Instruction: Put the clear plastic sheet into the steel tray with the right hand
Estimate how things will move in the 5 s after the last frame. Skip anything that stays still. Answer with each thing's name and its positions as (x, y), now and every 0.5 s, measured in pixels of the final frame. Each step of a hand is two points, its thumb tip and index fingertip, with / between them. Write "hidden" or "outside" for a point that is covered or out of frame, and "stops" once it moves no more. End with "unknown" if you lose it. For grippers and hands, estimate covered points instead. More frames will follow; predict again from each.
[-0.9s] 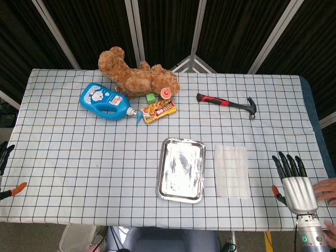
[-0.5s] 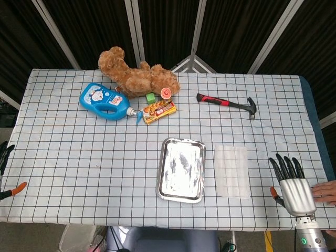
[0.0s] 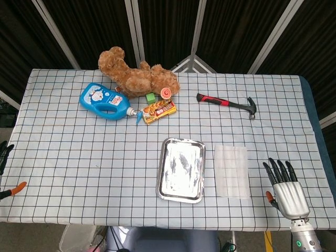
clear plastic sheet: (232, 172) (232, 172) (232, 172) (232, 172) (232, 172) (232, 172) (231, 171) (230, 168) (227, 164) (225, 160) (221, 159)
right robot hand: (267, 192)/(264, 163) (256, 197)/(250, 170) (255, 200)/(249, 172) (247, 202)/(240, 174) (248, 201)/(242, 174) (248, 201)/(243, 174) (246, 199)/(242, 172) (244, 196)/(239, 169) (240, 191)/(237, 176) (235, 186)/(235, 183) (227, 177)/(227, 175)

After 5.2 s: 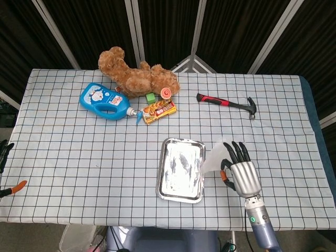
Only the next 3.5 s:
clear plastic sheet: (219, 159) (185, 163) (182, 173) (181, 171) stops
right robot hand: (222, 171)/(222, 169) (192, 171)/(193, 169) (189, 189)/(189, 187) (185, 190)/(185, 188) (187, 191)/(187, 190) (192, 187)/(191, 186) (190, 191)/(182, 178) (215, 183)/(206, 164)

